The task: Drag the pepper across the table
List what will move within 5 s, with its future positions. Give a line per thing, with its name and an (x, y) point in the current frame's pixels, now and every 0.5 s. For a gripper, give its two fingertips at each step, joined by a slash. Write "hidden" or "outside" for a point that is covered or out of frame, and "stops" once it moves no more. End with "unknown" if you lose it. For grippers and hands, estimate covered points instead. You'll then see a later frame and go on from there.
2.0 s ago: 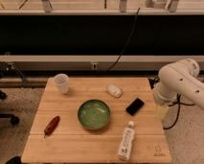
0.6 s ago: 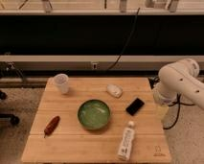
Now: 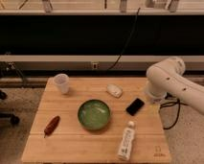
robot's right gripper: (150, 117)/(143, 94) (147, 116)/(138, 94) (140, 116)/(128, 94) (130, 116)/(116, 96) (122, 116)/(106, 97) (115, 116)/(97, 98) (105, 115)/(87, 99) (94, 115)/(75, 101) (85, 116)/(65, 102) (78, 118)/(58, 105) (73, 120)/(52, 108)

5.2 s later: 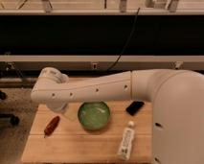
red pepper: (52, 126) (52, 126) (52, 126) (52, 126) (52, 126) (52, 126) (52, 126) (52, 126) (55, 126) (62, 126) (67, 124)
robot's right gripper: (72, 120)/(51, 109) (68, 123)/(47, 112) (65, 125)/(44, 116) (65, 127)/(44, 119) (64, 130)/(42, 123) (62, 131)/(42, 124) (62, 132)/(41, 125) (59, 132)/(43, 127) (58, 130)/(51, 128) (59, 128)/(58, 128) (64, 126)/(63, 126)

